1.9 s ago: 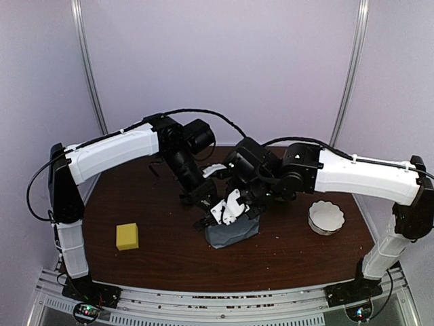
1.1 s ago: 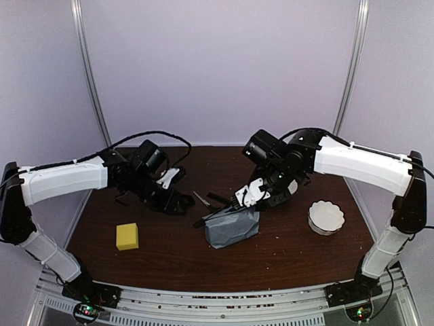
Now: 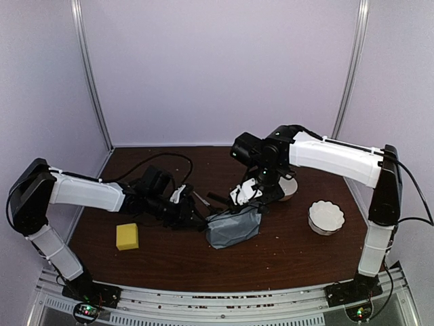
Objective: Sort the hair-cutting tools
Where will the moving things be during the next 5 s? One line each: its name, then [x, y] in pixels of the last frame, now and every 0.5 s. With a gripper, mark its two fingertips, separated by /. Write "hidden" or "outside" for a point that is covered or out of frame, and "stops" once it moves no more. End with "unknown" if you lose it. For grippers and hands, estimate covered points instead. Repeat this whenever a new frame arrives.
grey zipper pouch: [233, 227] [232, 229] [232, 229] [231, 230] [227, 230] [220, 228] [193, 231] [188, 231] stops
left gripper: [204, 228]/[206, 223] [205, 228]/[206, 225] [205, 225]/[206, 223] [205, 226]/[205, 223] [200, 227]/[200, 224] [189, 227]/[190, 225] [160, 227]/[161, 225] [156, 227]/[157, 224] stops
right gripper: [255, 207]/[260, 206] [253, 211]/[259, 209] [250, 213]/[255, 212] [242, 217]/[248, 215] [239, 215]/[246, 214] [248, 208]/[258, 206] [241, 205]/[252, 202] [227, 201]/[235, 200] [217, 211]/[226, 210] [231, 215]/[239, 213] [244, 218]/[252, 216]

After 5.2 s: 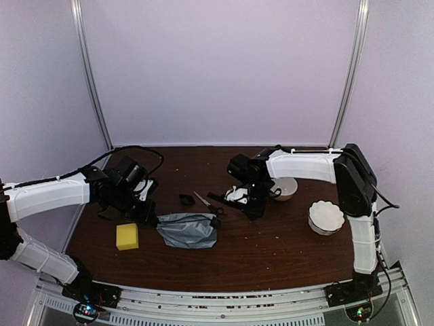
black-handled scissors: [209, 204] [209, 204] [210, 205] [230, 215] [251, 221] [253, 221] [255, 221] [257, 221] [254, 208] [247, 190] [240, 171]
left gripper: [155, 224]/[157, 221] [155, 223]/[157, 220] [155, 222]/[157, 220] [155, 222]/[157, 219] [154, 220]/[157, 216] [151, 214]/[157, 209] [149, 209]/[157, 202] [151, 204]/[158, 197] [166, 192]/[172, 185] [191, 178]/[196, 171] [215, 165]/[220, 157]
right gripper: [250, 220]/[258, 217] [220, 212]/[230, 212] [214, 215]/[220, 215] [237, 224]/[241, 223] [259, 229]/[263, 229] [260, 227]/[264, 227] [261, 225]/[265, 225] [263, 225]/[267, 225] [260, 214]/[264, 214] [251, 195]/[255, 196] [243, 177]/[246, 179]

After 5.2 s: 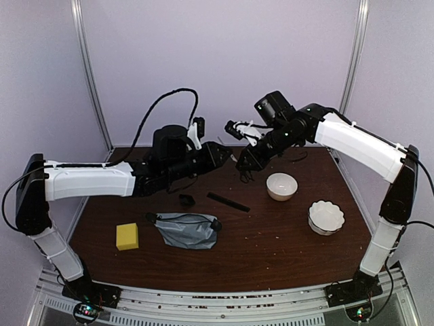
grey zipper pouch: [187, 230] [187, 230] [187, 230] [187, 230] [187, 230] [187, 230] [187, 230] [192, 232] [198, 236] [201, 238] [203, 238]
black-handled scissors: [237, 162] [237, 161] [238, 160] [236, 160] [222, 163] [194, 165] [168, 190] [170, 198] [189, 200] [203, 207] hidden
left gripper: [227, 158]/[232, 150] [229, 157]/[233, 150] [231, 156]/[234, 151] [233, 156]/[234, 153] [221, 159]/[222, 156] [197, 161]/[199, 157] [175, 187]/[177, 184] [176, 200]/[178, 197] [191, 205]/[194, 203] [204, 209]/[207, 206] [203, 216]/[206, 214]
right gripper: [239, 168]/[242, 170] [240, 168]/[243, 170] [240, 168]/[243, 170] [238, 167]/[242, 171] [234, 175]/[240, 180] [235, 194]/[241, 197] [221, 222]/[227, 226] [219, 230]/[224, 234] [231, 236]/[234, 238] [239, 238]/[242, 240] [241, 236]/[244, 238]

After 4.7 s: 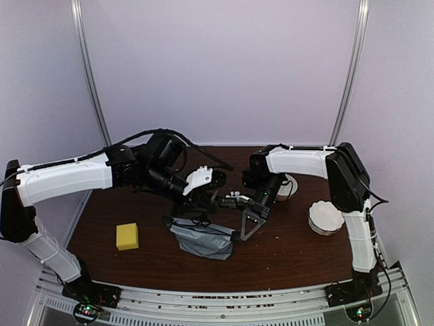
grey zipper pouch: [203, 238] [203, 238] [204, 237] [205, 237] [205, 238] [206, 238] [206, 238] [206, 238] [206, 238] [206, 238] [195, 222]
left gripper: [208, 212]/[211, 209] [199, 221]/[202, 219] [190, 228]/[194, 227] [185, 231]/[189, 231] [184, 235]/[193, 234] [179, 228]/[193, 227] [159, 205]/[172, 193] [157, 218]/[165, 209] [169, 225]/[173, 221] [175, 225]/[176, 222] [161, 211]/[162, 208]
right gripper: [241, 238]/[243, 240] [241, 234]/[244, 236] [242, 230]/[244, 232] [243, 229]/[246, 231] [244, 229]/[247, 231] [245, 229]/[247, 231] [250, 227]/[255, 228] [257, 221]/[262, 224] [244, 215]/[249, 219] [237, 226]/[240, 229] [229, 215]/[231, 217]

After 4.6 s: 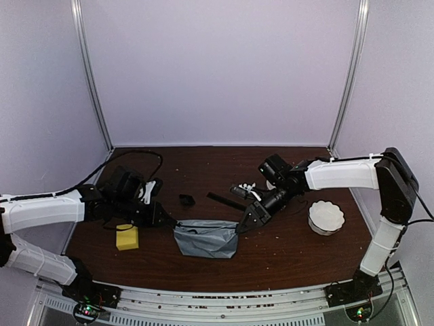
grey zipper pouch: [206, 238] [191, 215] [182, 226] [180, 230] stops
black comb: [228, 202] [228, 202] [228, 202] [228, 202] [228, 202] [228, 202] [227, 203] [222, 214] [219, 217] stops
left gripper: [175, 225]/[176, 223] [156, 205]/[157, 203] [149, 220]/[150, 217] [146, 224]/[147, 220] [138, 216]/[143, 207] [140, 214]/[144, 206] [141, 213]/[146, 206] [139, 212]/[144, 205] [157, 206]/[165, 197] [202, 191]/[208, 183] [212, 193]/[220, 190]
right gripper: [236, 230]/[239, 233] [226, 209]/[229, 211] [215, 211]/[217, 213] [219, 209]/[222, 211] [229, 189]/[235, 191] [221, 193]/[228, 194] [217, 200]/[224, 201] [223, 228]/[229, 230] [236, 230]/[254, 223] [257, 201]/[282, 198] [265, 190]/[291, 191]

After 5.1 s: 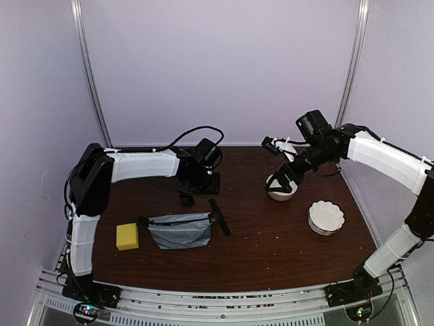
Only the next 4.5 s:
black comb: [219, 217] [219, 217] [223, 220] [233, 227] [237, 232] [236, 235] [232, 247] [234, 248] [234, 216] [185, 162]
left gripper: [211, 195]/[220, 194] [210, 205]/[220, 204] [222, 211]/[227, 210] [229, 226]/[233, 224] [230, 237]/[234, 234] [223, 246]/[227, 244] [211, 258]/[214, 255] [213, 258]/[217, 255] [212, 230]/[216, 227] [171, 185]/[174, 182]
right gripper: [265, 190]/[292, 191] [265, 190]/[291, 192] [264, 195]/[288, 195] [263, 197]/[287, 196] [270, 192]/[292, 192] [282, 180]/[301, 182] [283, 181]/[305, 183] [285, 191]/[310, 192] [291, 179]/[311, 185] [263, 189]/[288, 192]

